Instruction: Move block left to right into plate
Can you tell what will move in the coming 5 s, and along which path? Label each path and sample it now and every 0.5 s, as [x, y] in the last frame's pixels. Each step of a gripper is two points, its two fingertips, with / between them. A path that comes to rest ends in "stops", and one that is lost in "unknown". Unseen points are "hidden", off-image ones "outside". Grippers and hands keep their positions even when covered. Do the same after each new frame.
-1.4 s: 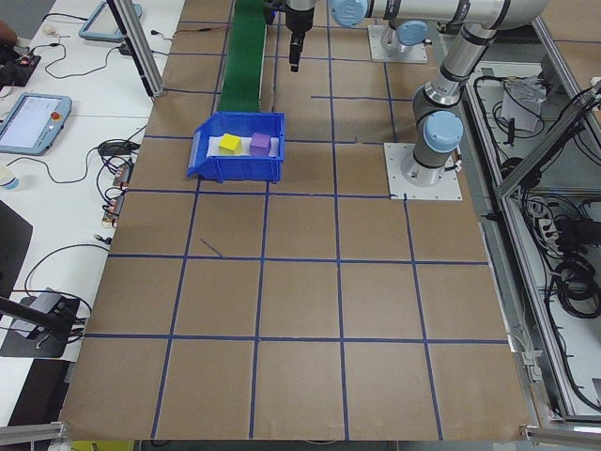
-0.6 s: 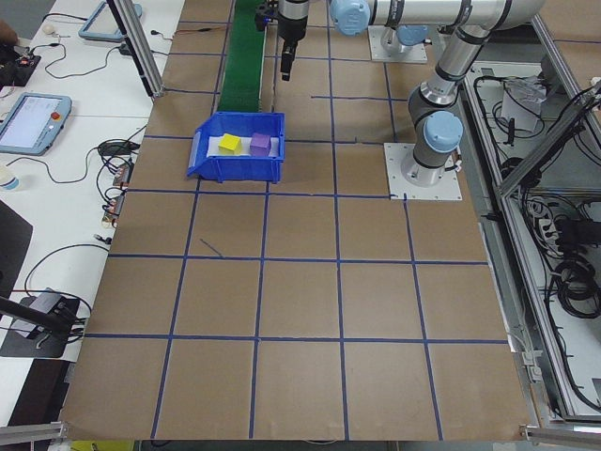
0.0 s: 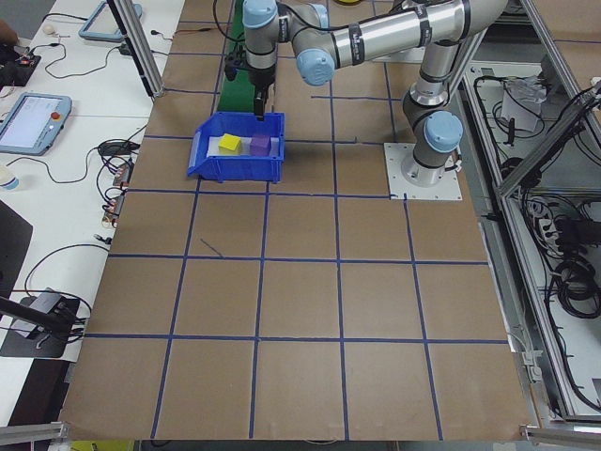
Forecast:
purple block: [260, 145] [260, 145] [260, 145] [260, 145] [260, 145] [260, 145] [260, 145] [259, 128] [257, 92] [254, 76] [250, 81]
right gripper: [259, 119]/[259, 114] [263, 131]/[263, 125] [267, 142]/[267, 136] [267, 150]/[267, 143] [265, 153]/[265, 146] [255, 152]/[255, 145] [251, 152]/[252, 145] [251, 134]/[253, 127] [251, 94]/[253, 88] [247, 77]/[249, 71] [238, 85]/[240, 78]

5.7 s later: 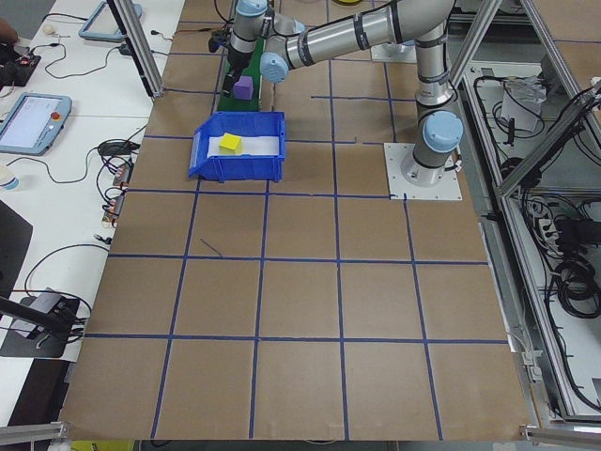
purple block: [243, 88] hidden hidden hidden hidden [246, 59] [247, 55] [248, 51] hidden hidden hidden
yellow block: [230, 145] [230, 145] [230, 145] [230, 145] [230, 145] [230, 145] [225, 118] [223, 94] [235, 91] [247, 89] [249, 92]
right gripper: [226, 95]/[229, 88] [221, 119]/[224, 112] [216, 144]/[219, 135] [218, 151]/[221, 142] [223, 152]/[225, 142] [228, 153]/[230, 142] [223, 125]/[226, 114] [221, 99]/[225, 89] [233, 98]/[236, 87] [245, 96]/[248, 86] [239, 89]/[243, 79]

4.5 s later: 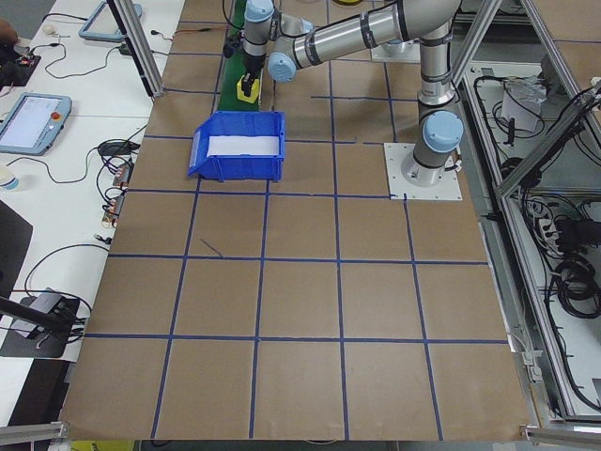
yellow block: [248, 89] [249, 92] [250, 89] [250, 83] [251, 77] [251, 71] [252, 66] [253, 61] [254, 56] [254, 51] [254, 47]
right gripper: [246, 96]/[249, 86] [239, 88]/[242, 78] [246, 83]/[249, 74] [263, 80]/[265, 72] [280, 78]/[281, 70] [285, 78]/[286, 70] [286, 79]/[286, 72] stops

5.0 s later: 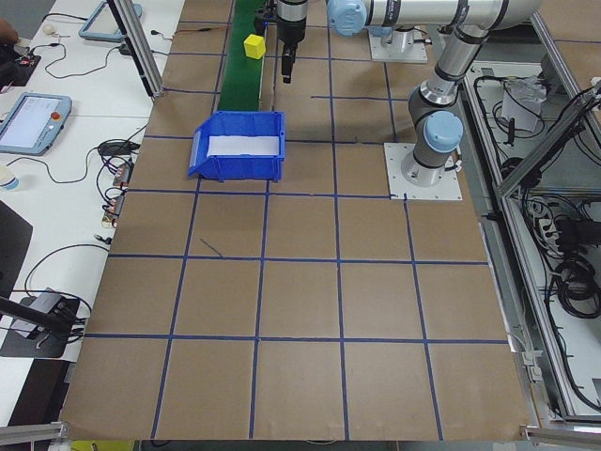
yellow block: [254, 47] [255, 42] [255, 37] [256, 33] [256, 29] [256, 26] hidden hidden hidden hidden hidden

